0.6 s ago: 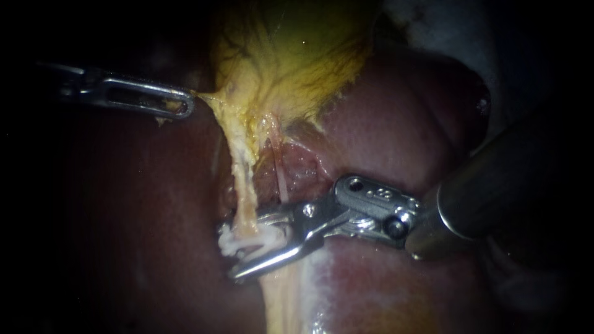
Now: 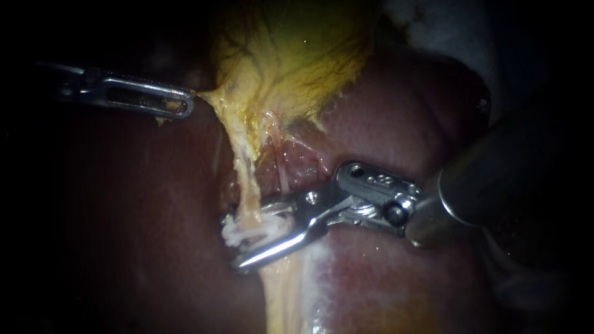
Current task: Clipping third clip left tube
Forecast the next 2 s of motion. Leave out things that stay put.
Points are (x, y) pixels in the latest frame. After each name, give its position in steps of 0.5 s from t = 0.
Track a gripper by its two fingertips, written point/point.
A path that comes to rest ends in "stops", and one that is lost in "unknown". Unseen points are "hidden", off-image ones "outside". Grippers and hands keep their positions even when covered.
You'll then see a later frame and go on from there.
white surgical clip: (256, 236) (262, 224) (250, 204) (246, 188) (244, 179)
right gripper: (236, 266)/(225, 219) (245, 255)/(230, 209) (231, 228)/(222, 196) (225, 210)/(219, 182) (222, 199)/(217, 174)

